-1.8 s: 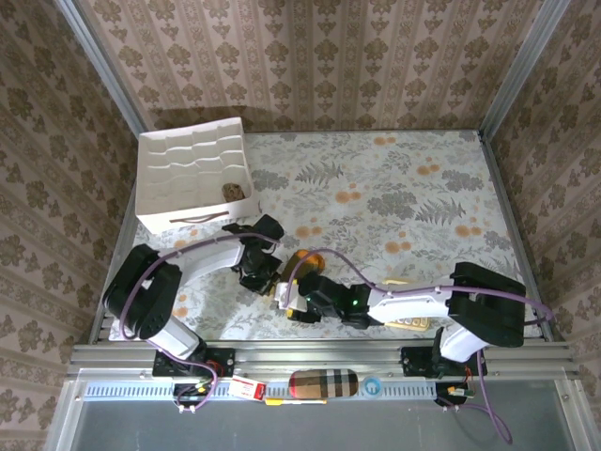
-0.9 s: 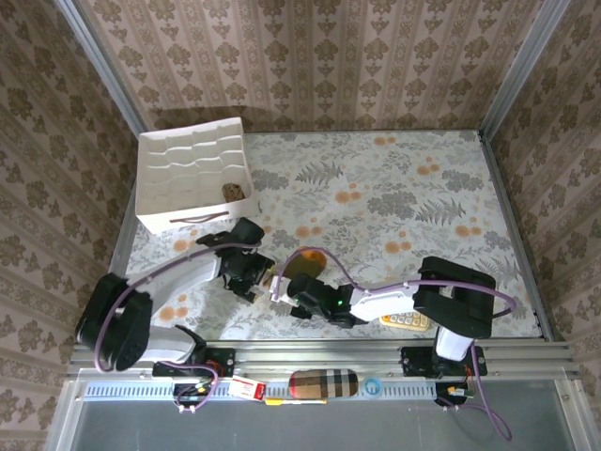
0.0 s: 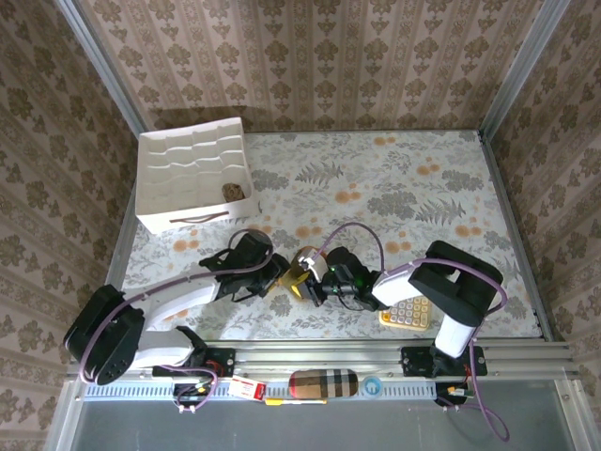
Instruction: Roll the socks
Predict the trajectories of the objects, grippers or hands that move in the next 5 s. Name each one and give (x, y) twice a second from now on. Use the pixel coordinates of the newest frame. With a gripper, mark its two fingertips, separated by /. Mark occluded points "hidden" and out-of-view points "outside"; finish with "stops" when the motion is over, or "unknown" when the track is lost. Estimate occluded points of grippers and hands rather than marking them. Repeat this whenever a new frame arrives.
olive and orange socks: (300, 272) (300, 275) (296, 281) (298, 279) (299, 279) (300, 281) (300, 283) (300, 284) (299, 285) stops
robot's left gripper: (274, 283)/(287, 270) (286, 278)/(291, 273) (274, 288)/(276, 285) (274, 287)/(277, 285) (268, 290)/(279, 278) (263, 281)/(276, 264) (277, 284)/(290, 270) (285, 286)/(297, 274) (290, 279)/(291, 277) (274, 286)/(277, 284) (275, 287)/(278, 285)
robot's right gripper: (298, 287)/(299, 286) (299, 285)/(300, 284) (296, 304)/(303, 287) (281, 301)/(287, 282) (289, 292)/(289, 291) (297, 293)/(299, 292) (301, 292)/(303, 290) (303, 290)/(305, 289) (299, 289)/(305, 284) (290, 310)/(299, 291) (285, 297)/(288, 292)

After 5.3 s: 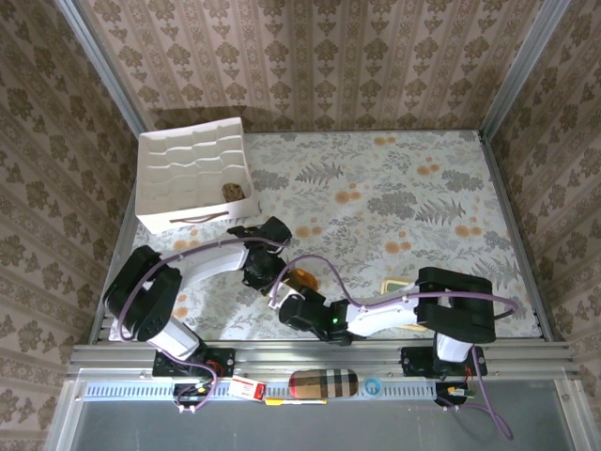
robot's left gripper: (271, 290)/(281, 283) (272, 287)/(288, 273) (289, 289)/(296, 285) (286, 292)/(290, 289) (287, 292)/(291, 290) (285, 292)/(292, 288) (273, 285)/(291, 268) (285, 286)/(298, 274) (294, 284)/(299, 280) (286, 290)/(289, 287) (287, 290)/(291, 287)
robot's right gripper: (291, 297)/(291, 296) (300, 298)/(301, 297) (303, 295)/(304, 295) (300, 312)/(312, 296) (292, 303)/(301, 288) (297, 295)/(298, 294) (305, 296)/(306, 295) (306, 293)/(308, 292) (308, 291)/(309, 290) (320, 291)/(333, 282) (298, 303)/(312, 285)

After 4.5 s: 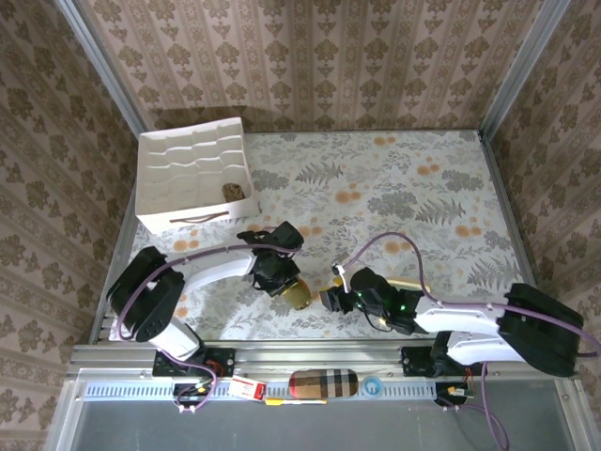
olive and orange socks: (296, 293) (295, 293) (295, 292) (295, 291) (296, 285) (298, 280) (298, 270) (298, 258) (298, 246) (233, 189) (207, 194)
robot's left gripper: (286, 290)/(289, 287) (287, 290)/(291, 287) (288, 289)/(291, 287) (287, 287)/(291, 284) (279, 285)/(294, 273) (287, 276)/(300, 262) (291, 276)/(304, 262) (297, 273)/(303, 267) (287, 238)/(290, 234) (216, 178)/(218, 173) (195, 185)/(199, 181)
robot's right gripper: (321, 291)/(333, 281) (297, 303)/(312, 285) (295, 299)/(307, 284) (297, 292)/(300, 288) (300, 286)/(302, 284) (305, 283)/(307, 282) (308, 281)/(310, 281) (309, 280)/(310, 280) (325, 253)/(336, 253) (350, 195)/(368, 188) (348, 200)/(365, 192)

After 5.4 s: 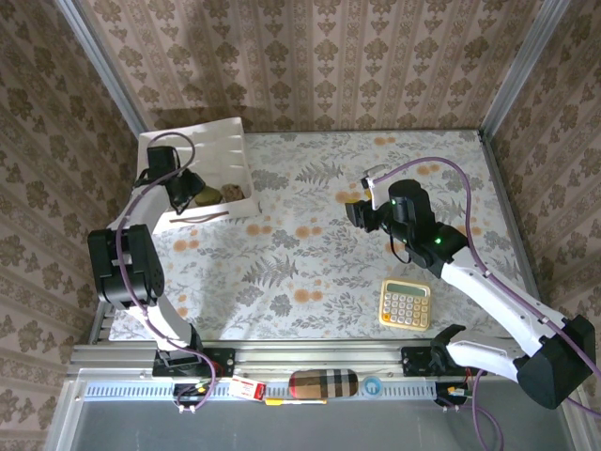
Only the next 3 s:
robot's left gripper: (196, 190)/(199, 186) (207, 195)/(212, 193) (200, 198)/(218, 192) (186, 185)/(217, 169) (168, 250)/(204, 241) (159, 235)/(190, 224) (175, 223)/(207, 219)
robot's right gripper: (349, 202)/(365, 194) (344, 200)/(361, 188) (339, 198)/(359, 184) (337, 193)/(370, 175) (404, 236)/(440, 231) (395, 214)/(427, 209) (397, 211)/(429, 209)

